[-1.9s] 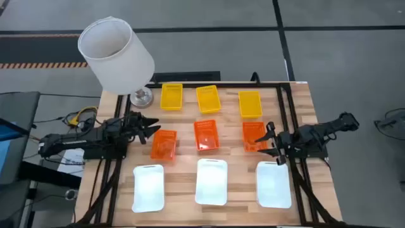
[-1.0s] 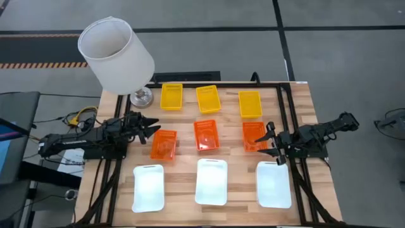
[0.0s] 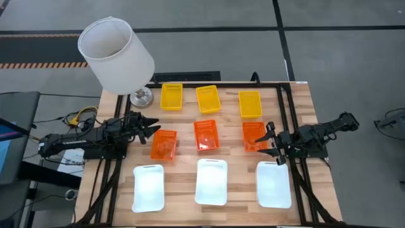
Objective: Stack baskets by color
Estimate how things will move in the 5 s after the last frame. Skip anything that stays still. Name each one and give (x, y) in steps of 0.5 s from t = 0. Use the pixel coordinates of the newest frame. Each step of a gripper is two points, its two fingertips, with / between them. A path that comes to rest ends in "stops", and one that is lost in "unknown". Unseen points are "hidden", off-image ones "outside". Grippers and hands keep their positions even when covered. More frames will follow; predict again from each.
robot's left gripper: (159, 121)/(161, 127) (159, 121)/(161, 126) (160, 122)/(160, 124) (160, 123)/(160, 122) (150, 111)/(143, 112) (163, 112)/(160, 112) (185, 144)/(191, 144) (191, 164)/(199, 166) (191, 174)/(200, 176) (193, 172)/(202, 175) (196, 175)/(198, 175)
robot's right gripper: (258, 151)/(255, 142) (258, 151)/(255, 142) (258, 151)/(255, 142) (257, 143)/(256, 134) (258, 133)/(256, 130) stops

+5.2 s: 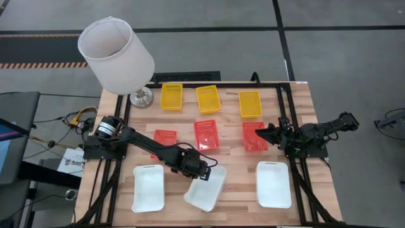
white basket: (206, 187) (208, 184) (181, 176) (158, 190) (152, 193) (151, 192) (150, 190) (152, 193) stops
robot's left gripper: (198, 174)/(198, 174) (198, 173)/(198, 173) (162, 162)/(162, 162) (140, 183)/(140, 183) (126, 181)/(126, 181) (133, 180)/(133, 180) (136, 182)/(136, 182) (140, 185)/(140, 185) (139, 183)/(143, 183) (143, 177)/(150, 177) (157, 144)/(160, 142)
robot's right gripper: (258, 134)/(256, 131) (257, 134)/(255, 132) (256, 135)/(255, 132) (256, 135)/(255, 132) (256, 135)/(255, 132) (256, 135)/(255, 132) (256, 135)/(255, 132) (256, 135)/(255, 132) (256, 135)/(255, 132) (257, 136)/(255, 134) (268, 141)/(266, 139)

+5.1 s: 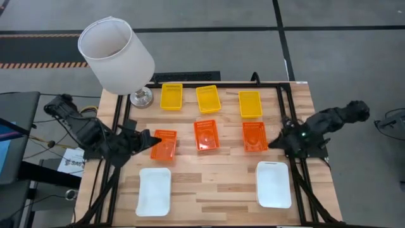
white basket: (273, 184) (273, 184) (273, 184) (265, 180) (247, 154) (227, 113) (221, 111) (219, 110) (218, 110) (217, 111) (212, 119)
robot's left gripper: (158, 141)/(162, 139) (162, 128)/(166, 128) (163, 122)/(168, 121) (165, 119)/(170, 119) (167, 117)/(171, 117) (183, 106)/(189, 109) (198, 105)/(207, 108) (202, 109)/(209, 110) (203, 110)/(204, 110) stops
robot's right gripper: (269, 149)/(268, 147) (284, 181)/(288, 179) (284, 181)/(293, 178) (282, 181)/(283, 181) (257, 148)/(257, 148) (239, 100)/(239, 100) (233, 99)/(233, 99) (228, 102)/(228, 102) (227, 102)/(228, 102) (226, 105)/(228, 103) (229, 109)/(235, 102)

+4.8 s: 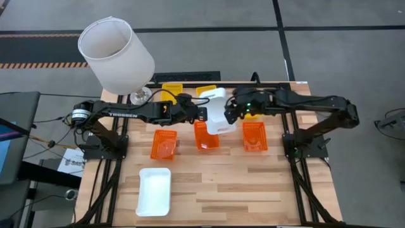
white basket: (217, 111) (204, 132) (169, 155) (153, 184) (148, 191) (148, 194) (148, 198) (149, 196) (149, 196) (150, 195) (152, 194)
robot's left gripper: (201, 109)/(202, 109) (191, 122)/(191, 122) (153, 149)/(153, 149) (140, 176)/(140, 176) (135, 179)/(135, 179) (134, 184)/(134, 184) (134, 187)/(134, 187) stops
robot's right gripper: (225, 106)/(231, 101) (242, 113)/(247, 106) (247, 113)/(252, 108) (242, 116)/(247, 110) stops

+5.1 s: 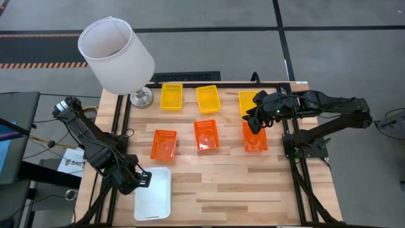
robot's left gripper: (135, 187)/(137, 187) (135, 185)/(141, 185) (135, 179)/(142, 179) (146, 163)/(152, 162) (163, 131)/(168, 131) (157, 127)/(166, 129) (153, 134)/(162, 136) (154, 138)/(163, 140) (154, 139)/(161, 141) (147, 133)/(155, 136) (148, 139)/(156, 141)
robot's right gripper: (243, 118)/(247, 113) (243, 118)/(247, 113) (243, 118)/(247, 113) (243, 118)/(247, 113) (245, 122)/(250, 118) (253, 129)/(259, 126) (255, 131)/(262, 128) stops

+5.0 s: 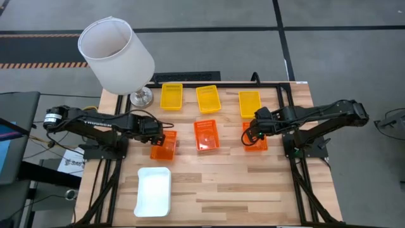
orange basket: (164, 145) (161, 144) (173, 136) (193, 122) (201, 126) (206, 129) (207, 131) (207, 133) (206, 135) stops
robot's left gripper: (148, 139)/(156, 141) (149, 144)/(152, 145) (164, 133)/(164, 133) (188, 124)/(188, 124) (193, 130)/(193, 130) (197, 124)/(197, 124) (199, 130)/(199, 130) (197, 135)/(197, 135) (196, 136)/(196, 136) (196, 135)/(198, 135) (194, 132)/(200, 131)

